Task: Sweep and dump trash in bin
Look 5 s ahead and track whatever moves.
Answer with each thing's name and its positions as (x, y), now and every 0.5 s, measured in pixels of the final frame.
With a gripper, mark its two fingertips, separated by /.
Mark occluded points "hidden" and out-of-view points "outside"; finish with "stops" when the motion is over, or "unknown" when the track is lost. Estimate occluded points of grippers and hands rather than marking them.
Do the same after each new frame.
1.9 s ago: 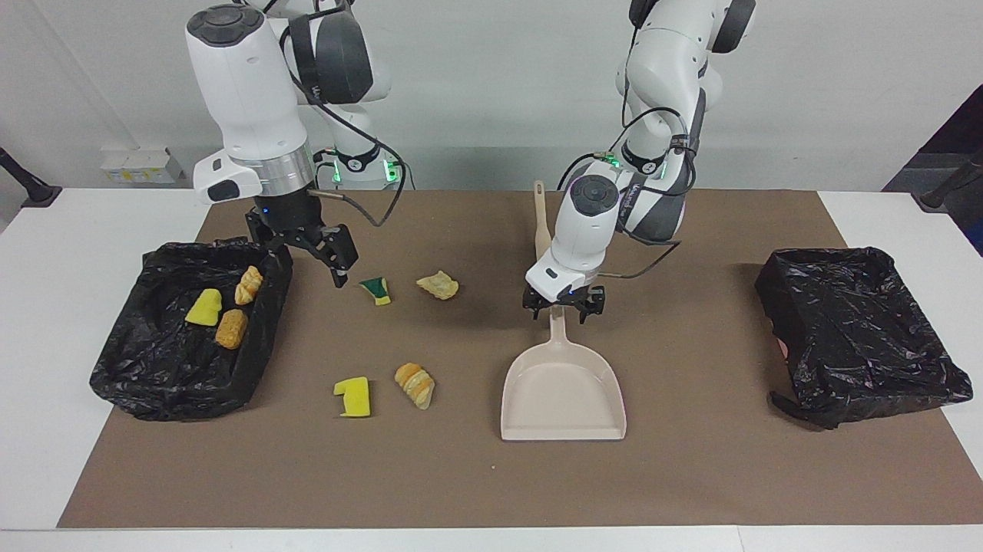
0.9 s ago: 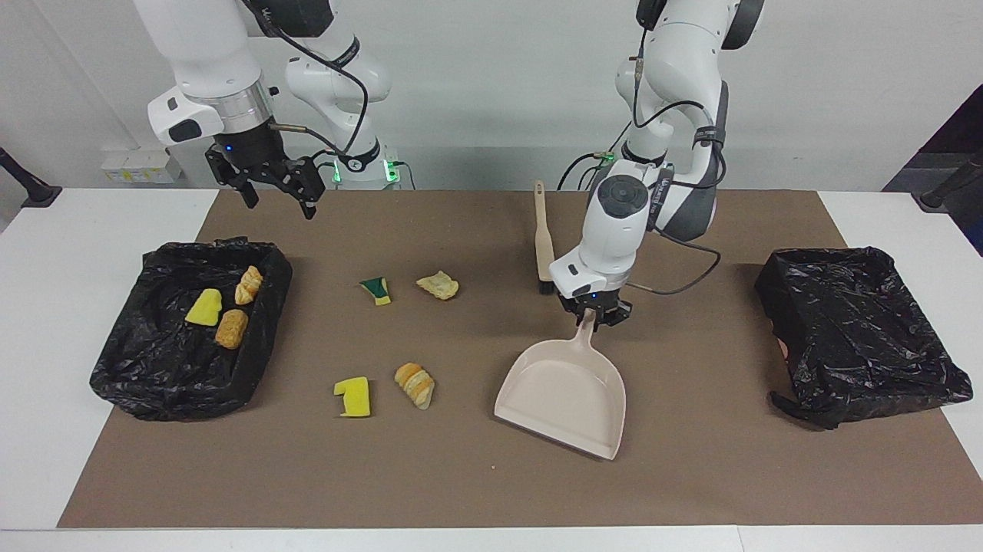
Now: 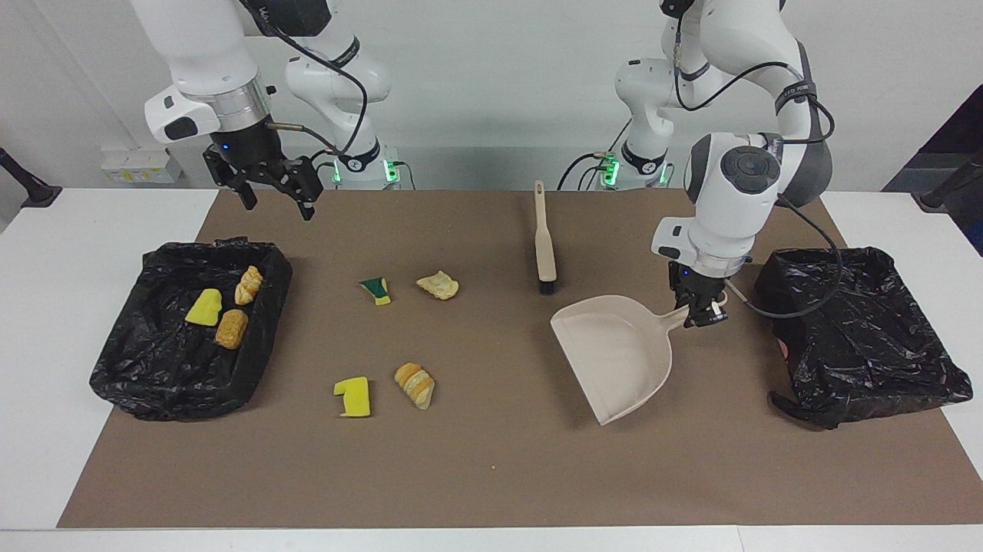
beige dustpan: (617, 353) (668, 351) (671, 352) (669, 353) (657, 356) (653, 358) (651, 358) (650, 356) (634, 352) (603, 345) (579, 327)
beige hand brush: (544, 244) (544, 244) (544, 244) (544, 244) (544, 244) (544, 244) (544, 244) (544, 244) (545, 242) (544, 244) (494, 249)
robot's left gripper: (683, 313)/(692, 325) (733, 315)/(742, 328) (738, 318)/(747, 330) (735, 319)/(744, 331) (718, 319)/(727, 331) (711, 319)/(721, 330) (710, 318)/(719, 329) (709, 317)/(718, 329) (697, 316)/(705, 328) (665, 312)/(672, 324) (634, 297)/(639, 309)
robot's right gripper: (254, 207)/(307, 217) (256, 205)/(309, 215) (310, 208)/(364, 215) (426, 210)/(473, 215) (481, 201)/(522, 205) (509, 204)/(547, 205) (518, 216)/(550, 216) (523, 211)/(552, 209) (534, 210)/(544, 209) (534, 210)/(544, 209) (501, 215)/(511, 217)

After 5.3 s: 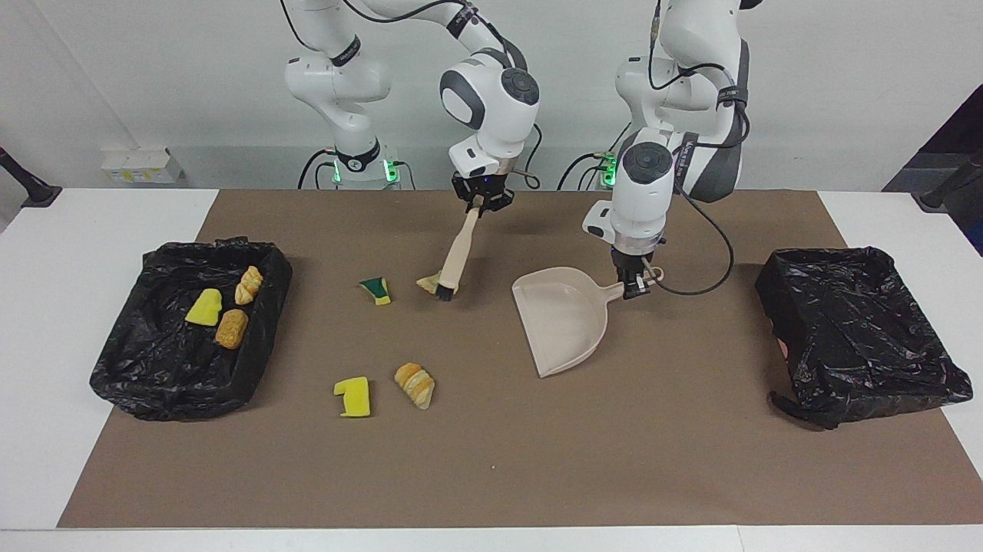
beige dustpan: (564, 314) (557, 310) (545, 308) stops
beige hand brush: (459, 253) (404, 254) (362, 250) (359, 249) (389, 264) (401, 277) (404, 268) (424, 248) (445, 269) (464, 284) (482, 291)
green and yellow sponge piece: (375, 290) (375, 290) (375, 290) (377, 290) (399, 300) (418, 315) (425, 324) (426, 324) (431, 327) (459, 340) (484, 355)
pale bread chunk: (438, 285) (438, 285) (438, 285) (438, 285) (438, 285) (440, 286) (442, 288) (443, 289) (448, 299) (470, 316) (489, 325)
robot's left gripper: (622, 286)/(628, 298) (617, 281)/(623, 292) (599, 276)/(606, 286) stops
robot's right gripper: (469, 212)/(478, 216) (426, 215)/(435, 221) (384, 206)/(393, 212) (375, 205)/(384, 210) (409, 221)/(418, 225) (432, 253)/(442, 258) (429, 219)/(439, 225) (459, 204)/(467, 211) (474, 233)/(482, 239) (483, 249)/(493, 254) (492, 245)/(502, 247)

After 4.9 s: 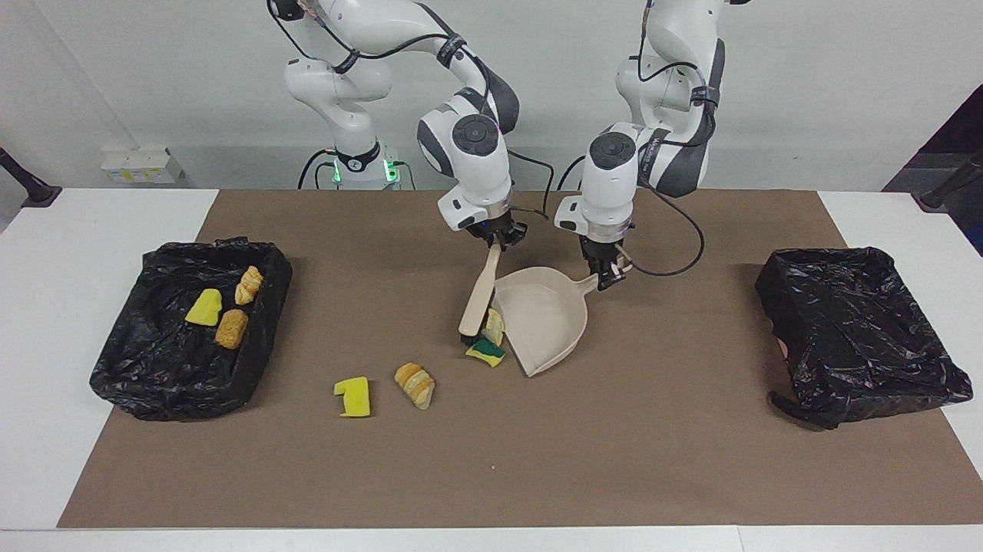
beige dustpan: (541, 314) (542, 316) (542, 319) (542, 319) (542, 319) (544, 320) (544, 321) (545, 322) (551, 325) (570, 334) (571, 333)
beige hand brush: (482, 290) (474, 297) (410, 330) (320, 354) (318, 376) (395, 373) (475, 340) (519, 304) (524, 291) (513, 292) (509, 303)
green and yellow sponge piece: (485, 353) (481, 361) (485, 370) (485, 370) (485, 370) (489, 369) (525, 359) (554, 349) (551, 356) (551, 384) (547, 384)
pale bread chunk: (491, 325) (480, 327) (484, 328) (484, 328) (484, 328) (485, 327) (498, 311) (532, 295) (540, 302) (548, 313) (549, 312)
yellow notched sponge piece: (353, 396) (353, 396) (353, 396) (353, 396) (353, 396) (423, 386) (494, 350) (546, 325) (558, 328) (570, 347) (571, 345)
striped croissant piece: (415, 385) (415, 385) (415, 385) (415, 385) (415, 385) (443, 373) (508, 339) (559, 310) (569, 314) (585, 324) (585, 323)
robot's left gripper: (595, 279)/(602, 289) (595, 280)/(602, 289) (593, 281)/(602, 290) (593, 281)/(601, 290) (593, 281)/(602, 290) (594, 281)/(602, 290) (593, 281)/(601, 290) (593, 281)/(601, 290) (599, 282)/(608, 290) (611, 285)/(622, 293) (612, 284)/(622, 293)
robot's right gripper: (492, 247)/(503, 249) (474, 247)/(486, 246) (399, 282)/(411, 281) (308, 305)/(321, 303) (301, 325)/(314, 323) (376, 327)/(388, 324) (452, 294)/(462, 291) (491, 261)/(502, 258) (495, 249)/(505, 246) (487, 247)/(498, 244) (476, 262)/(488, 259)

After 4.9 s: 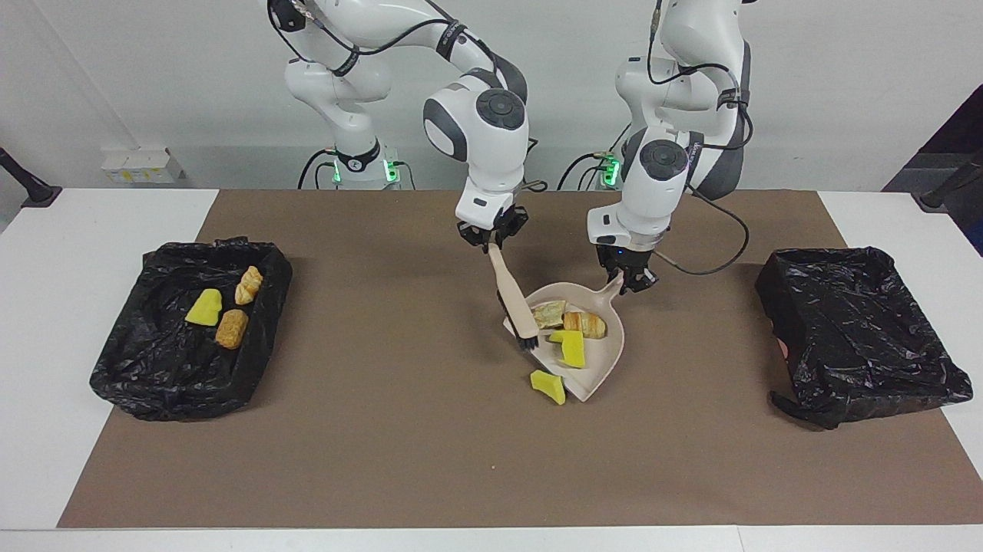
beige dustpan: (570, 334) (574, 328) (576, 328) (576, 328) (577, 330) (582, 333) (592, 338) (602, 342) (614, 347) (627, 351) (631, 353)
beige hand brush: (513, 293) (492, 340) (513, 349) (536, 330) (551, 310) (556, 306) (557, 313) (558, 319) (568, 306) (581, 269) (586, 250)
green and yellow sponge piece: (548, 386) (542, 373) (547, 369) (562, 348) (578, 334) (588, 336) (593, 344) (599, 351) (596, 349) (610, 334) (613, 324)
pale bread chunk: (547, 314) (557, 305) (559, 305) (559, 303) (564, 302) (572, 304) (578, 308) (584, 313) (594, 318) (600, 323) (602, 324)
yellow notched sponge piece: (570, 347) (574, 341) (576, 340) (577, 337) (584, 334) (594, 336) (601, 343) (608, 350) (613, 353) (631, 345) (636, 338)
striped croissant piece: (584, 324) (591, 322) (592, 322) (593, 318) (594, 316) (598, 318) (607, 323) (616, 328) (626, 332) (638, 335) (642, 339)
robot's left gripper: (612, 284)/(623, 293) (627, 287)/(636, 297) (629, 287)/(638, 298) (629, 287)/(638, 297) (630, 287)/(639, 297) (634, 289)/(644, 299) (643, 291)/(653, 301) (648, 293)/(659, 302) (655, 294)/(667, 304) (667, 296)/(680, 305) (668, 297)/(680, 306)
robot's right gripper: (484, 252)/(496, 250) (460, 294)/(472, 290) (473, 316)/(484, 311) (501, 288)/(510, 283) (518, 266)/(528, 261) (517, 263)/(527, 258) (516, 276)/(526, 269) (513, 283)/(523, 277) (519, 278)/(529, 272) (537, 237)/(547, 232) (543, 214)/(552, 208)

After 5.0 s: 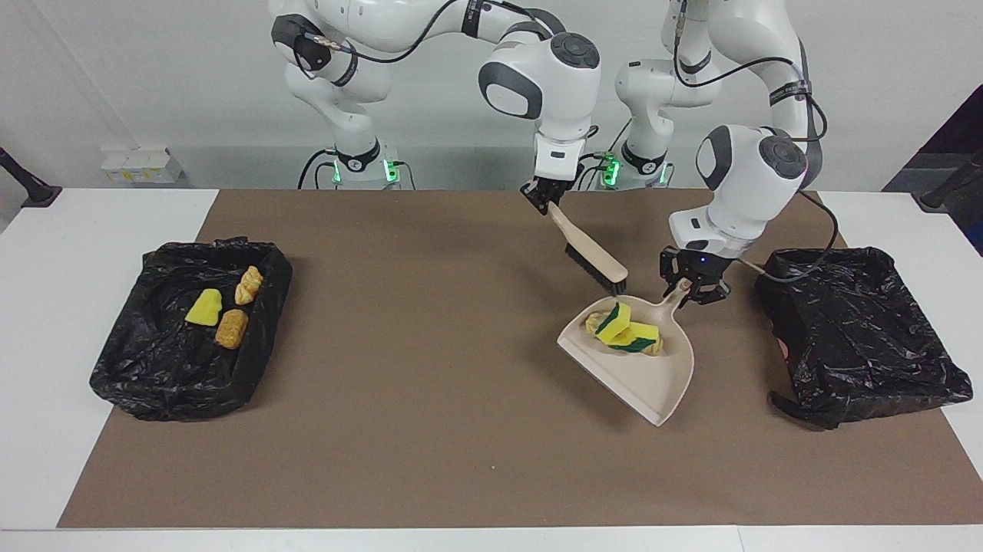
beige dustpan: (631, 353) (639, 352) (660, 345) (742, 331) (827, 315) (896, 303) (927, 299) (940, 298) (930, 305) (871, 341) (750, 358)
beige hand brush: (587, 248) (570, 244) (536, 237) (521, 231) (508, 229) (502, 232) (509, 230) (513, 230) (520, 234) stops
green and yellow sponge piece: (613, 324) (617, 355) (640, 349) (722, 339) (806, 324) (867, 312) (862, 317) (839, 328) (837, 334) hidden (837, 334)
pale bread chunk: (602, 324) (611, 321) (631, 315) (706, 306) (784, 293) (846, 283) (843, 287) (829, 292) (823, 303) stops
yellow notched sponge piece: (636, 337) (644, 358) (665, 353) (749, 341) (835, 325) (901, 313) (905, 328) (903, 368) (899, 371) hidden (899, 371)
striped croissant piece: (642, 339) (650, 334) (671, 329) (746, 314) (828, 297) (902, 286) (905, 294) (813, 285) (802, 282) stops
robot's left gripper: (668, 296)/(681, 305) (675, 294)/(688, 303) (696, 287)/(709, 296) (765, 266)/(781, 274) (847, 248)/(864, 255) (943, 231)/(963, 238) outside outside outside (922, 262)/(945, 267) (728, 281)/(747, 282)
robot's right gripper: (543, 214)/(553, 208) (530, 206)/(540, 201) (502, 191)/(513, 188) (491, 184)/(503, 184) (505, 183)/(516, 183) (504, 190)/(514, 192) (505, 190)/(515, 191) (506, 197)/(516, 196) (512, 200)/(522, 199) (515, 201)/(524, 200) (520, 203)/(535, 202)

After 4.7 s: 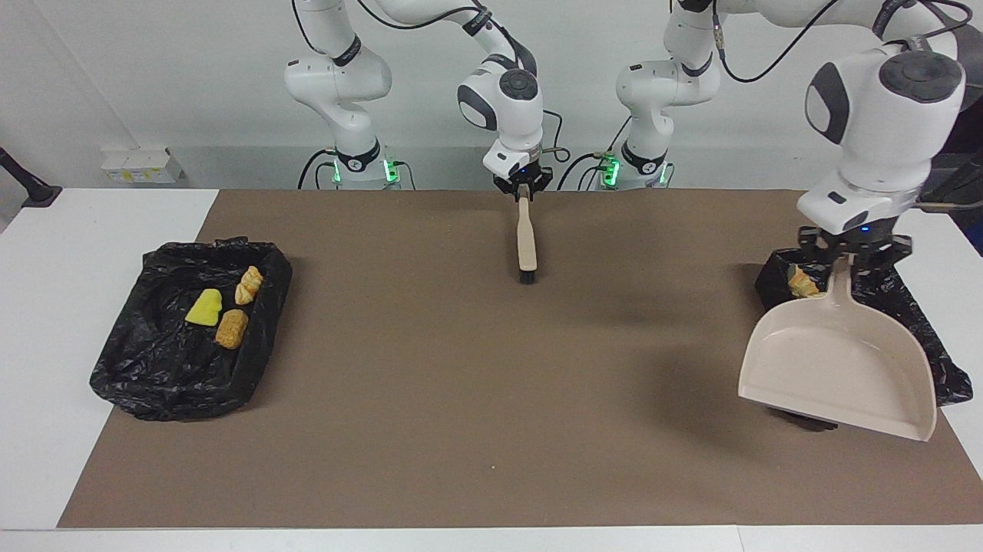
beige dustpan: (839, 360) (674, 358) (587, 378) (539, 385) (520, 385) stops
robot's left gripper: (830, 276)/(852, 278) (653, 279)/(671, 281) (563, 307)/(578, 308) (532, 313)/(546, 314) (515, 322)/(529, 323) (530, 329)/(569, 328) (594, 322)/(639, 316) (699, 283)/(749, 281) (741, 255)/(792, 254) (748, 193)/(803, 193) (746, 194)/(800, 195)
robot's right gripper: (517, 201)/(530, 200) (515, 207)/(539, 205) (462, 213)/(496, 216) (363, 220)/(403, 222) (268, 214)/(316, 222) (227, 219)/(280, 231) (233, 184)/(288, 195) (243, 187)/(296, 198) stops

